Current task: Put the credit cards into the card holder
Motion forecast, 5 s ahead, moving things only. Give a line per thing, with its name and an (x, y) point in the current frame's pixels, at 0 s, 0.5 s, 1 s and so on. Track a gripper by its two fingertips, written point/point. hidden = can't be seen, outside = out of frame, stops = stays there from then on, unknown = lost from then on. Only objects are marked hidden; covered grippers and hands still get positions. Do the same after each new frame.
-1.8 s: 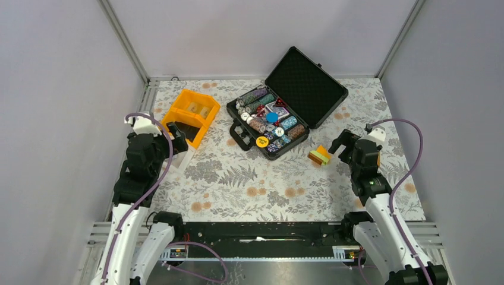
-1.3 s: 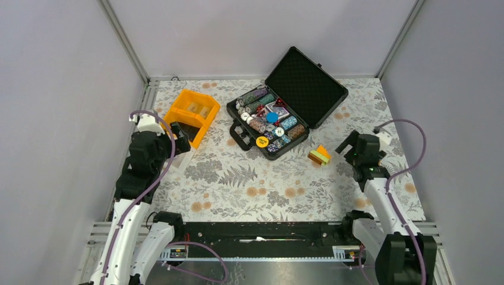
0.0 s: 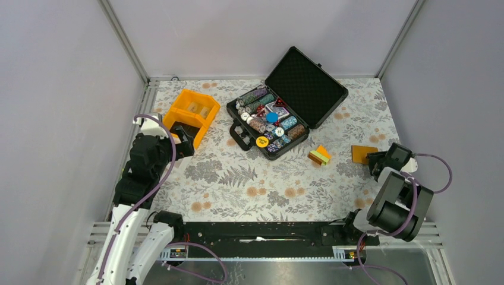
orange card holder: (365, 155) (354, 153) (344, 152) (330, 145) (312, 136) (278, 145) (248, 155) (246, 162) (245, 170) stops
robot's left gripper: (167, 142)/(192, 138) (168, 142)/(192, 138) (170, 143)/(195, 139) (172, 143)/(196, 140) (196, 143)/(216, 143) (238, 153)/(247, 156) (243, 153)/(246, 155) (242, 156)/(243, 157) (244, 170)/(244, 170) stops
robot's right gripper: (369, 155)/(370, 163) (370, 157)/(370, 157) (354, 154)/(354, 154) (354, 143)/(354, 143) (322, 132)/(322, 132) (264, 147)/(264, 147) (256, 147)/(256, 147) (261, 153)/(268, 143) (254, 165)/(256, 159) (252, 174)/(253, 169) (251, 177)/(252, 173)

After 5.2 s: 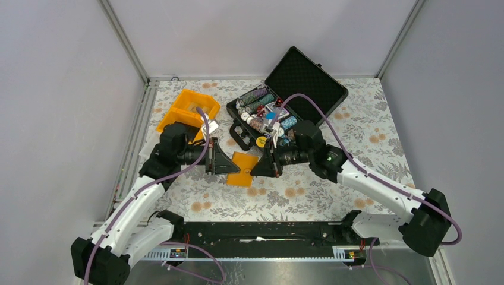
orange card holder: (242, 169) (243, 173) (243, 177) (243, 177) (243, 175) (230, 155) (226, 150) (226, 150) (226, 150) (229, 153) (236, 156)
robot's left gripper: (240, 168)/(240, 169) (241, 171)/(241, 171) (240, 174)/(240, 175) (241, 173)/(241, 174) (242, 174)/(242, 174) (226, 153)/(227, 154) (223, 149)/(224, 149) (223, 149)/(224, 149) (223, 150)/(224, 150) (226, 151)/(227, 151) (233, 155)/(234, 156)
robot's right gripper: (251, 173)/(251, 173) (250, 178)/(250, 178) (248, 184)/(248, 184) (249, 182)/(249, 182) (248, 185)/(248, 185) (253, 171)/(260, 157) (237, 167)/(245, 162) (222, 156)/(229, 152) (232, 144)/(241, 142) (239, 149)/(246, 146) (243, 150)/(244, 148)

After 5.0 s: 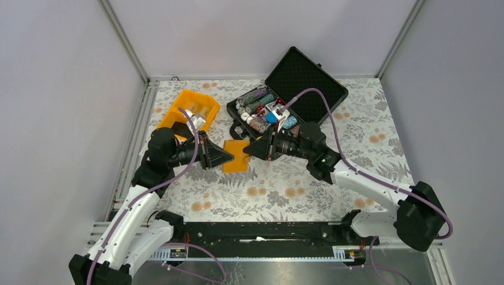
orange card holder: (236, 156) (247, 162) (256, 178) (257, 181) (258, 183) (258, 183) (259, 183) stops
robot's left gripper: (233, 155)/(234, 156) (218, 150)/(234, 157) (235, 174)/(251, 178) (237, 180)/(256, 184) (234, 181)/(253, 183) (233, 181)/(252, 184) (233, 181)/(252, 183) (245, 181)/(262, 185) (248, 184)/(261, 187) stops
robot's right gripper: (243, 149)/(244, 149) (254, 156)/(254, 156) (258, 171)/(263, 171) (259, 180)/(269, 178) (259, 182)/(270, 180) (261, 183)/(269, 181) (269, 179)/(269, 179) (266, 173)/(266, 173) stops

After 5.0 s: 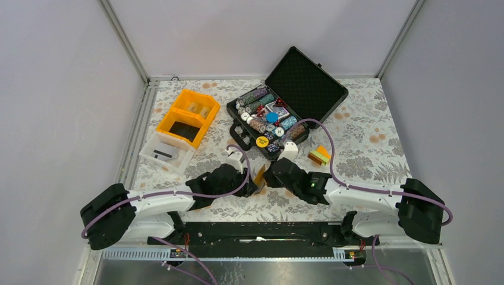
robot's left gripper: (251, 185)/(257, 186) (248, 184)/(249, 184) (245, 184)/(246, 184) (244, 184)/(245, 184) (244, 184)/(245, 184) (244, 184)/(244, 184) (243, 184)/(244, 184) (243, 184)/(244, 184) (239, 185)/(244, 186) (239, 184)/(250, 187) (241, 184)/(242, 184)
robot's right gripper: (264, 174)/(264, 174) (273, 178)/(284, 178) (262, 175)/(268, 174) (261, 182)/(267, 181) (262, 186)/(265, 186) (259, 185)/(261, 185) (255, 183)/(258, 183) (252, 179)/(255, 179) (249, 176)/(251, 177) (245, 172)/(246, 172) (244, 172)/(247, 172)

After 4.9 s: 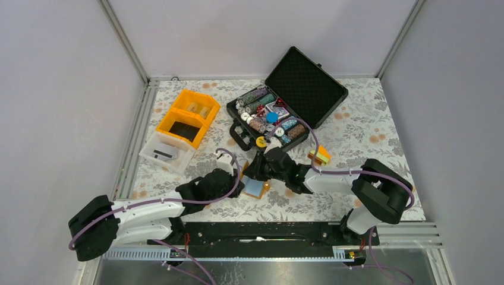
robot's left gripper: (241, 184)/(244, 184) (240, 183)/(241, 183) (240, 184)/(241, 184) (235, 185)/(239, 184) (226, 184)/(235, 183) (225, 175)/(238, 175) (233, 170)/(247, 171) (260, 169)/(271, 172) (260, 179)/(269, 180) (261, 182)/(268, 183) (251, 181)/(258, 182)
robot's right gripper: (244, 172)/(246, 172) (256, 170)/(265, 170) (266, 183)/(275, 182) (269, 183)/(269, 183) (270, 183)/(270, 183) (270, 181)/(270, 181) (271, 178)/(271, 178) stops

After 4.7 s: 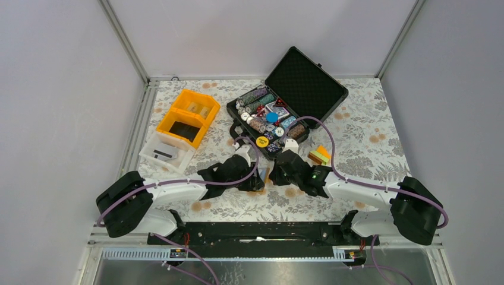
robot's left gripper: (256, 183)/(263, 184) (248, 177)/(256, 178) (250, 168)/(260, 169) (248, 166)/(260, 168) (251, 165)/(260, 167) (252, 161)/(255, 162) (248, 170)/(248, 170) (247, 172)/(248, 172) (242, 178)/(243, 177) (229, 180)/(237, 179) (229, 179)/(236, 179)
robot's right gripper: (271, 176)/(271, 176) (271, 176)/(271, 176) (273, 179)/(273, 179) (273, 180)/(273, 180) (273, 180)/(273, 180) (275, 180)/(275, 180) (277, 172)/(280, 171) (269, 164)/(273, 164) (259, 177)/(261, 177) (259, 182)/(260, 182) (257, 182)/(258, 182)

